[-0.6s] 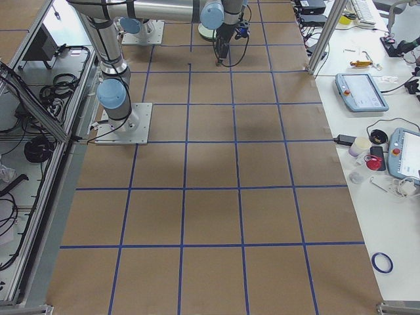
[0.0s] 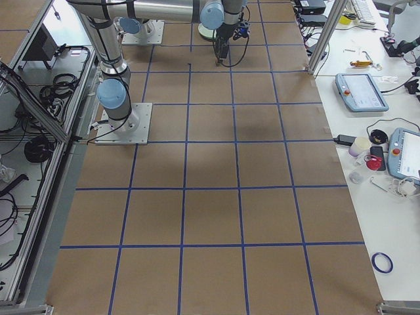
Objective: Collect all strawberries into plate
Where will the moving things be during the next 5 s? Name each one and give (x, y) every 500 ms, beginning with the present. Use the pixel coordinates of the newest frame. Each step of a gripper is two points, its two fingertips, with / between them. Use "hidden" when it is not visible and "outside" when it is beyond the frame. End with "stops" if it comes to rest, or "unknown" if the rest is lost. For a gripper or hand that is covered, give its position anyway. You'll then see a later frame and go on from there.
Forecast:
robot's left gripper: (219, 50)/(216, 52) (221, 45)/(218, 46) (219, 26)/(216, 27) (213, 19)/(210, 20) (218, 19)/(211, 21) (224, 25)/(218, 29) (226, 38)/(220, 44) (223, 52)/(215, 56) (218, 57)/(210, 59) (218, 59)/(211, 61) (217, 61)/(212, 62)

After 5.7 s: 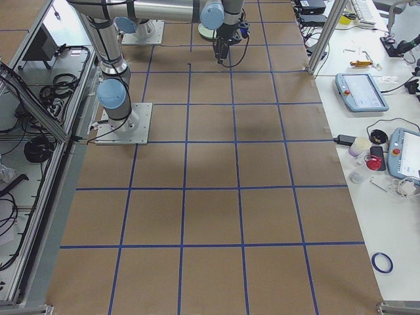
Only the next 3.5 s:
robot's left gripper: (218, 57)/(216, 57) (222, 41)/(220, 41) (219, 21)/(218, 21) (216, 19)/(212, 20) (224, 10)/(217, 17) (227, 5)/(224, 14) (221, 1)/(222, 10) outside/(216, 3)

